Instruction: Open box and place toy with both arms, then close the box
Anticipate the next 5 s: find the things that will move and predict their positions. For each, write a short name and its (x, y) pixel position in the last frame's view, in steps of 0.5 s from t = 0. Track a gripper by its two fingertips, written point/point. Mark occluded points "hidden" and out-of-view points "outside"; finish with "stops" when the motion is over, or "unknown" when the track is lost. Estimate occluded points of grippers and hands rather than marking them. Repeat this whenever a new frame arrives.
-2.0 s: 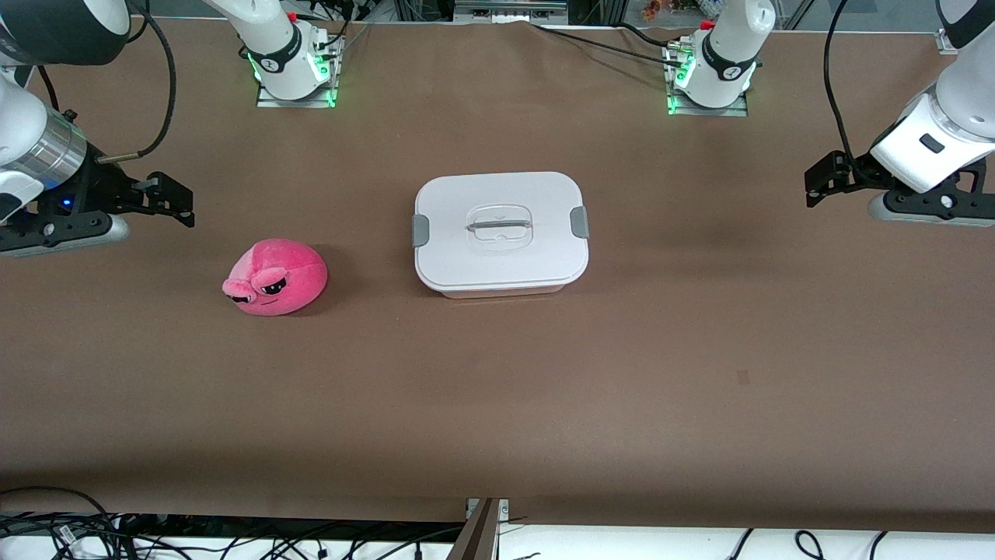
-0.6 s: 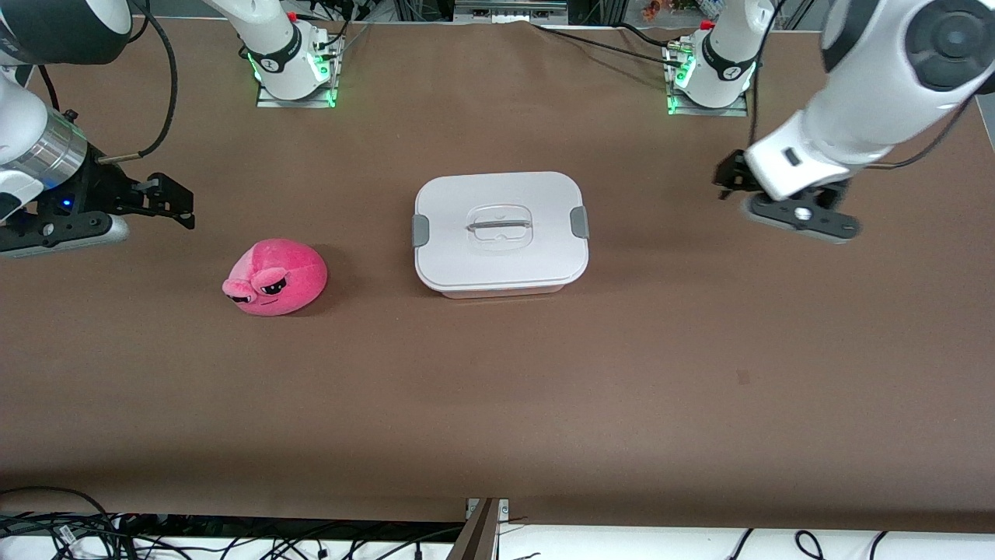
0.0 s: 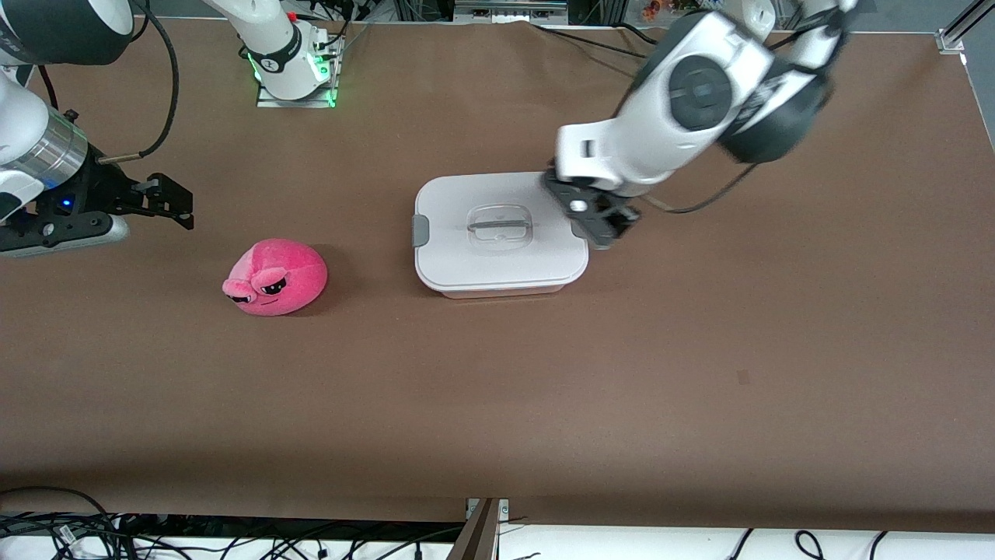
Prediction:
white box lid with handle: (501, 230) (501, 230) (501, 230) (499, 227) (490, 208) (591, 216) (777, 236) (814, 249) stops
pink plush toy: (275, 277) (275, 277) (275, 277) (275, 277) (275, 277) (275, 277) (275, 277) (275, 277) (275, 278) (284, 279) (344, 254)
robot's left gripper: (555, 186)/(591, 225) (495, 186)/(513, 229) (494, 201)/(505, 238) (498, 220)/(499, 223) (485, 197)/(486, 201) (586, 202)/(587, 206) (779, 233)/(780, 237) (821, 247)/(821, 251) (820, 248)/(820, 252) stops
robot's right gripper: (125, 235)/(189, 225) (128, 236)/(191, 226) (130, 238)/(193, 228) (130, 238)/(193, 228) (156, 256)/(215, 245) (191, 264)/(243, 249) (218, 270)/(264, 259) (230, 273)/(273, 264) (249, 272)/(266, 268) (254, 279)/(257, 278) (296, 247)/(300, 244)

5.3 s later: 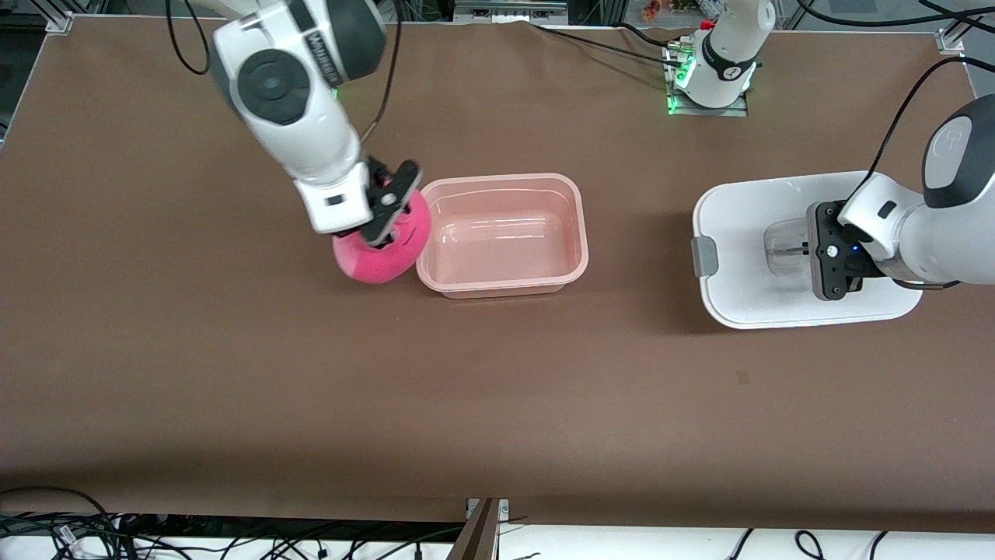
white box lid with handle: (807, 250) (805, 250) (803, 250) (799, 249) (794, 249) (789, 250) (722, 247) (626, 243) (537, 234) (509, 233) (501, 235)
pink plush toy: (382, 238) (441, 230) (466, 230) (472, 242) (488, 247) (508, 247) hidden hidden hidden hidden hidden
robot's left gripper: (811, 247)/(811, 251) (806, 247)/(806, 251) (807, 247)/(808, 251) (804, 247)/(804, 251) (794, 245)/(794, 249) (789, 245)/(790, 249) (783, 243)/(783, 248) (662, 242)/(661, 246) (528, 223)/(527, 226) (508, 228)/(508, 232) (499, 226)/(499, 229)
robot's right gripper: (368, 221)/(371, 217) (449, 205)/(449, 201) (466, 215)/(467, 211) (471, 234)/(471, 230) (495, 257)/(499, 242) (515, 259)/(532, 222) (428, 256)/(459, 215) (242, 231)/(298, 196) (157, 197)/(220, 178) (118, 192)/(180, 181) (114, 186)/(178, 174)

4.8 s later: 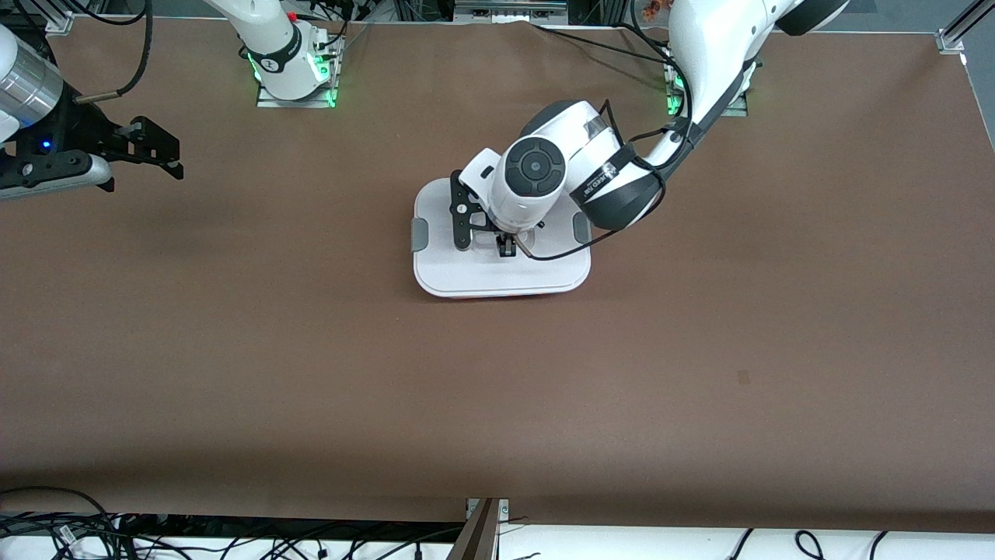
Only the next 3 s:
robot's left gripper: (500, 228)/(500, 232) (500, 225)/(500, 228) (499, 223)/(499, 227) (503, 214)/(506, 233) (579, 181)/(612, 224) (763, 247)/(830, 273) (818, 211)/(881, 215)

